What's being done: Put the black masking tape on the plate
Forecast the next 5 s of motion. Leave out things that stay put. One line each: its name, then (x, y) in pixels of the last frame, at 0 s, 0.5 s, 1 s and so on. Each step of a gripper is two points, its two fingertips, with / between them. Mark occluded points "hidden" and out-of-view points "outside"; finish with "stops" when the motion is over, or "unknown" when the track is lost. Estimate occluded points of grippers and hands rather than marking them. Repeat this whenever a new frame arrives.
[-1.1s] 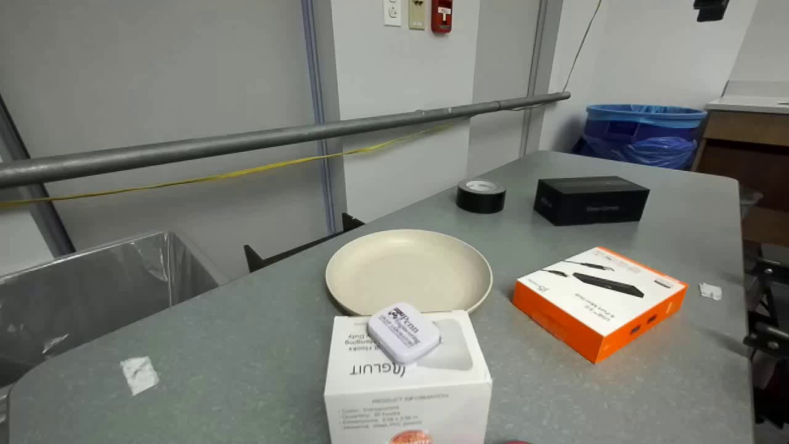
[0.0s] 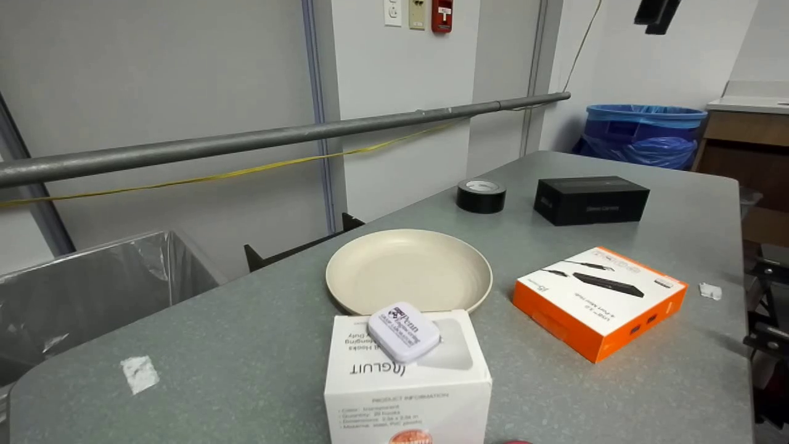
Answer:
black tape roll: (481, 196) (481, 196) (481, 196) (481, 196) (481, 196) (481, 196) (476, 193) (458, 179) (440, 166) (430, 165) (430, 178)
black robot gripper: (641, 23)/(655, 35) (565, 83)/(587, 84) (552, 86)/(576, 88) (505, 125)/(535, 122) (479, 153)/(510, 148) (463, 176)/(492, 169) (448, 190)/(474, 183) (434, 180)/(453, 173) (420, 169)/(432, 164) (415, 173)/(421, 166) (420, 191)/(422, 181)

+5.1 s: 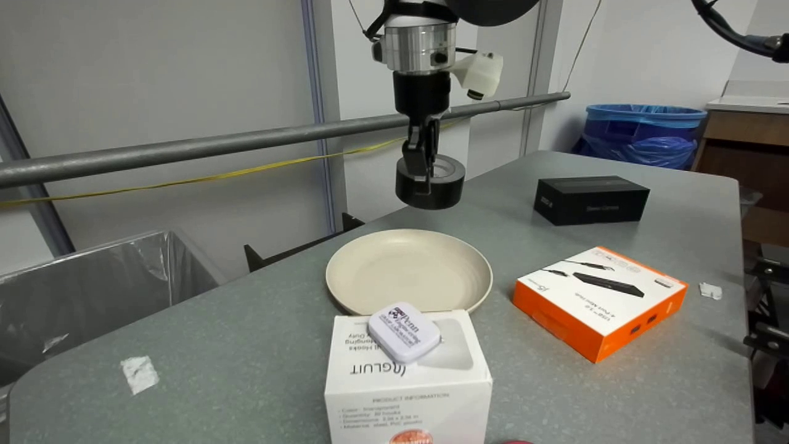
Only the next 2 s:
black tape roll: (430, 181) (432, 189) (413, 235) (404, 256) (400, 265)
black robot gripper: (422, 196)/(423, 185) (427, 203)/(427, 192) (413, 255)/(412, 241) (398, 269)/(396, 250) (384, 266)/(380, 240)

